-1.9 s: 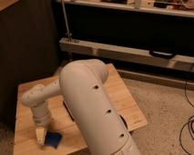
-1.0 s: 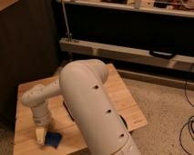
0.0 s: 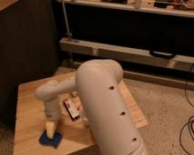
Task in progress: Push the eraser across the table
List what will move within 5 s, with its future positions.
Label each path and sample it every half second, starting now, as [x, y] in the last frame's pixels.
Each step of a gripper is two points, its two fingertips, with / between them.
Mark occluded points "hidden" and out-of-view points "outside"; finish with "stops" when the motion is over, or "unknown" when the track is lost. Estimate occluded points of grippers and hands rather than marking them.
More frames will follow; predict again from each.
robot's right gripper: [50, 138]/[61, 121] [60, 131]/[70, 116] [59, 131]/[70, 116] [59, 131]/[70, 116] [59, 131]/[70, 116] [59, 131]/[70, 116] [58, 131]/[69, 116] [56, 125]/[68, 110] [69, 116]/[81, 100] [78, 112]/[91, 96] [77, 108]/[90, 91]

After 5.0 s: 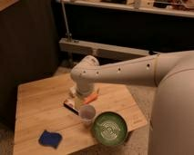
black and white eraser: [74, 107] [74, 107] [74, 107] [74, 107] [73, 108] [72, 110] [69, 111] [65, 113] [61, 112] [54, 111] [51, 110]
robot's right gripper: [77, 108]/[90, 91] [76, 97]/[84, 87] [84, 100]/[86, 99] [85, 100]/[85, 99] [83, 102]/[83, 101] [80, 105]/[81, 104] [73, 111]/[73, 109] [70, 111]/[71, 110] [68, 111]/[69, 110] [58, 110]/[58, 109] [56, 110]/[56, 109]

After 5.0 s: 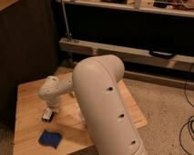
black and white eraser: [51, 110] [49, 110] [46, 110] [44, 110] [37, 110] stops
robot's right gripper: [56, 110]/[56, 109] [54, 110]/[54, 109] [51, 111]/[51, 109] [50, 111]/[51, 109] [41, 109]/[41, 108] [40, 111]/[41, 110] [46, 110]/[47, 109] [50, 108]/[51, 107] [50, 107]/[51, 106] [47, 109]/[47, 108] [43, 110]/[43, 109]

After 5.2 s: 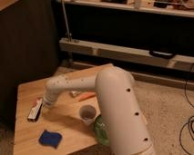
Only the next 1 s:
black and white eraser: [36, 110] [33, 110] [30, 109]
robot's right gripper: [41, 111]/[42, 110] [37, 112]/[37, 111] [33, 112]/[33, 111]

